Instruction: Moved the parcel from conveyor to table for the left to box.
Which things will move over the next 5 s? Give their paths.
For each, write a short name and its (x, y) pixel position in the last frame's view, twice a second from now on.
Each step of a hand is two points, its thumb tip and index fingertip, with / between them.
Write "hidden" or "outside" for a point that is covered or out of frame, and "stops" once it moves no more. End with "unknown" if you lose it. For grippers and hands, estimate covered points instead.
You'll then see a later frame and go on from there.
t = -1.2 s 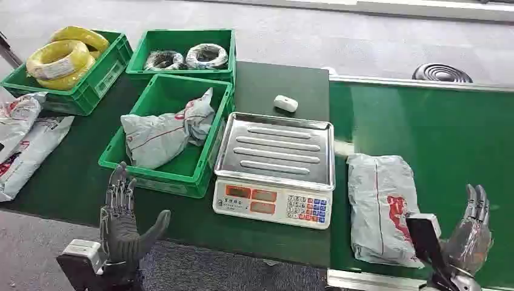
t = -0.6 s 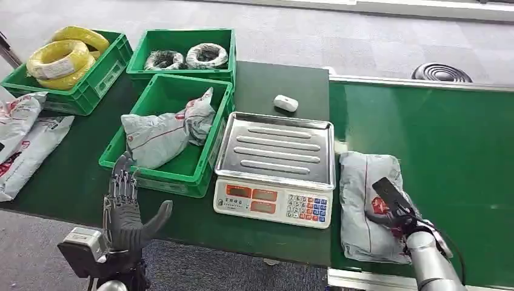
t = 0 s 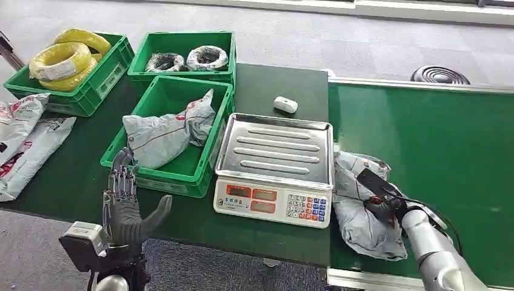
grey plastic parcel with red print: (369, 206) (361, 164) (353, 122) (333, 96) (279, 130) (275, 142) stops
left robot hand: (168, 197)/(126, 150) (167, 193)/(122, 144) (166, 188)/(119, 139) (165, 183)/(116, 132) (166, 174)/(118, 122) (174, 156)/(131, 102) (212, 138)/(185, 83) (243, 152)/(226, 111) (275, 166)/(268, 138) (288, 167)/(285, 144) (288, 158)/(285, 136)
right robot hand: (365, 203)/(376, 184) (363, 160)/(376, 142) (360, 117)/(377, 99) (344, 88)/(359, 70) (295, 112)/(297, 89) (341, 118)/(353, 92) (406, 148)/(423, 113) (411, 165)/(432, 122) (416, 183)/(441, 131) (416, 189)/(442, 134) (413, 187)/(438, 133)

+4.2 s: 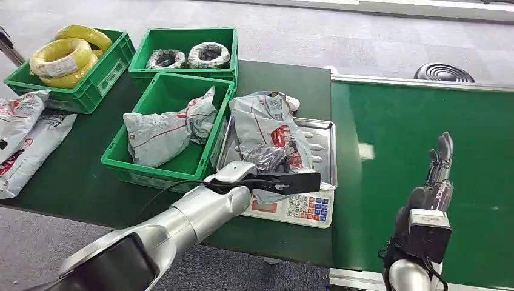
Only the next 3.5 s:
grey plastic parcel with red print: (272, 145) (273, 145) (273, 146) (274, 145) (269, 140) (251, 100) (202, 108) (152, 116)
left robot hand: (288, 172)/(284, 149) (288, 163)/(285, 141) (289, 155)/(285, 133) (289, 155)/(286, 133) (286, 162)/(280, 147) (267, 109)/(259, 93) (214, 99)/(202, 79) (161, 90)/(145, 65)
right robot hand: (418, 190)/(444, 134) (415, 188)/(440, 134) (412, 186)/(437, 133) (410, 185)/(434, 133) (411, 187)/(435, 134) (406, 187)/(430, 135) (409, 190)/(434, 142) (412, 193)/(437, 148)

